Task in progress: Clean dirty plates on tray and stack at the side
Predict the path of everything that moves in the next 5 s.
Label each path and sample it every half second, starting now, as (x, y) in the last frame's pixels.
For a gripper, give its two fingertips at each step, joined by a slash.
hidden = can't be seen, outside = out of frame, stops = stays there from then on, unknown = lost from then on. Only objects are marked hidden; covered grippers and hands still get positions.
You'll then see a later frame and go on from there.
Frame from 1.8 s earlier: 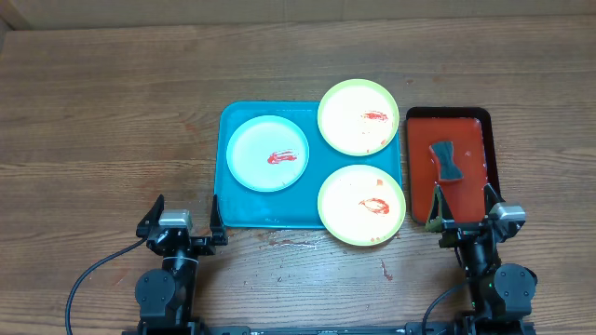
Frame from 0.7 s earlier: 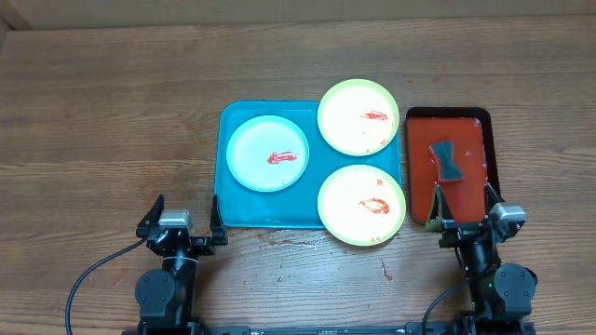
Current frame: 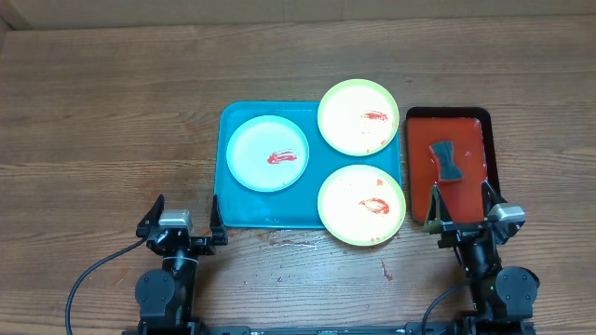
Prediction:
robot's left gripper: (164, 197)/(214, 196) (163, 197)/(214, 196) (165, 163)/(217, 166) (167, 103)/(218, 102) (191, 101)/(231, 97) (205, 128)/(235, 123) (212, 133)/(239, 133) (225, 143)/(240, 144) (235, 147)/(235, 147) stops
robot's right gripper: (434, 187)/(481, 183) (425, 191)/(471, 181) (434, 165)/(483, 155) (431, 133)/(481, 135) (424, 137)/(462, 143) (453, 130)/(494, 142) (449, 134)/(489, 145) (449, 135)/(489, 145) (449, 136)/(489, 147) (456, 141)/(479, 148) (445, 161)/(459, 163)

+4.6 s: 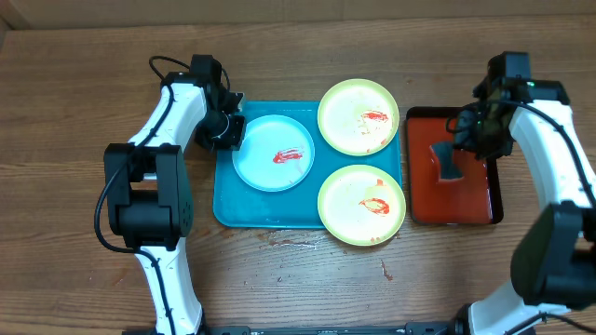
red and dark green sponge: (446, 161) (447, 160) (448, 159) (449, 152) (441, 145) (371, 127) (307, 134) (287, 151) (279, 159) (275, 167) (294, 151)
robot's right gripper: (455, 145)/(474, 149) (442, 164)/(454, 166) (445, 174)/(446, 174) (453, 143)/(453, 143) (445, 146)/(445, 146) (372, 127)/(372, 127) (301, 132)/(301, 132) (300, 152)/(300, 152) (287, 158)/(287, 158) (278, 169)/(278, 169) (311, 146)/(311, 146)

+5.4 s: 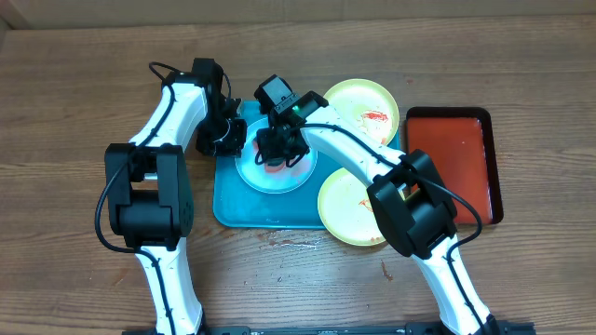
light blue plate: (277, 155) (281, 152) (280, 155) (279, 158) (279, 159) (278, 160) (271, 155) (260, 146) (252, 140) (251, 131) (250, 119)
red and dark green sponge: (272, 153) (292, 167) (282, 160) (279, 158) (291, 149) (280, 158) (315, 150) (387, 112) (452, 85) (465, 93) (468, 99)
robot's left gripper: (239, 155)/(239, 155) (242, 155)/(242, 155) (242, 155)/(242, 155) (241, 156)/(241, 156) (241, 156)/(242, 156) (241, 156)/(241, 156) (241, 156)/(241, 156) (229, 146)/(229, 146) (215, 130)/(215, 130) (223, 121)/(223, 121) (225, 107)/(225, 107)
robot's right gripper: (272, 157)/(272, 157) (298, 165)/(298, 165) (294, 129)/(294, 129) (278, 166)/(278, 166) (312, 144)/(312, 144) (279, 157)/(279, 157) (279, 174)/(279, 174) (371, 87)/(371, 87) (458, 91)/(458, 91) (469, 96)/(469, 96) (469, 104)/(469, 104)

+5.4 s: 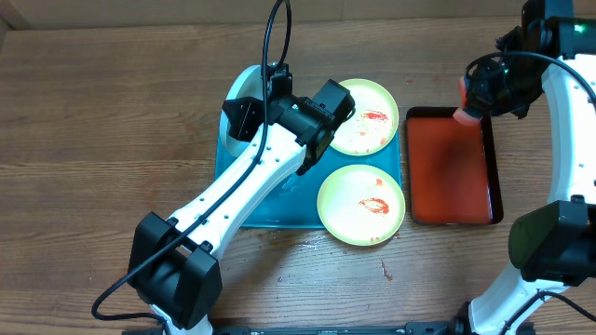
light blue plate: (250, 114) (251, 113) (252, 113) (254, 114) (258, 120) (234, 122) (187, 117) (176, 133) (167, 147) stops
robot's left gripper: (225, 106)/(225, 106) (225, 105)/(225, 105) (226, 106)/(227, 106) (227, 105)/(227, 105) (235, 119)/(236, 119) (202, 126)/(202, 126) (137, 136)/(137, 135) (135, 169)/(135, 168) (138, 182)/(147, 172) (198, 97)/(221, 89) (307, 103)/(329, 104)

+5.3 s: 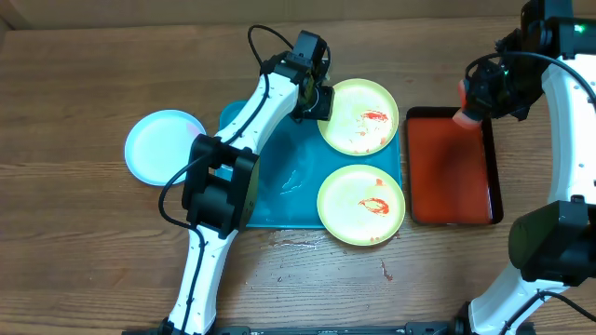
yellow plate: (359, 117) (358, 116) (357, 115) (346, 113) (306, 127) (289, 136) (289, 143) (289, 146) (290, 145) (290, 143) (287, 139)
red and dark green sponge: (468, 105) (468, 105) (468, 105) (468, 100) (369, 93) (325, 103) (317, 125) (314, 139) (316, 141) (318, 143) (309, 133)
robot's left gripper: (312, 110)/(329, 111) (315, 105)/(322, 106) (317, 107)/(321, 108) (308, 103)/(308, 103) (253, 119)/(253, 119) (251, 148)/(252, 148) stops
robot's right gripper: (469, 109)/(469, 109) (468, 109)/(469, 109) (469, 109)/(469, 109) (468, 104)/(468, 104) (379, 79)/(380, 79) (312, 121)/(312, 121) (313, 138)/(313, 138) (307, 142)/(307, 142) (273, 171)/(273, 171) (319, 158)/(319, 158) (310, 127)/(311, 127)

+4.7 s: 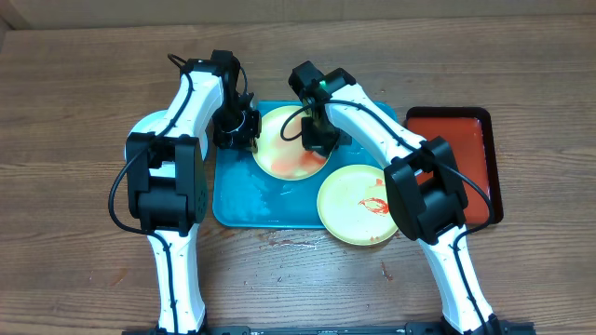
red and dark green sponge: (319, 144) (300, 127) (274, 139) (274, 138) (282, 133) (290, 128) (285, 154) (298, 158) (305, 139) (289, 136) (273, 142)
robot's right gripper: (327, 146)/(328, 146) (300, 126)/(300, 126) (269, 142)/(269, 142) (283, 169)/(283, 169) (326, 141)/(326, 141) (289, 133)/(289, 133) (279, 170)/(279, 170) (319, 161)/(319, 161) (318, 131)/(318, 131) (285, 137)/(285, 137) (265, 169)/(265, 169)

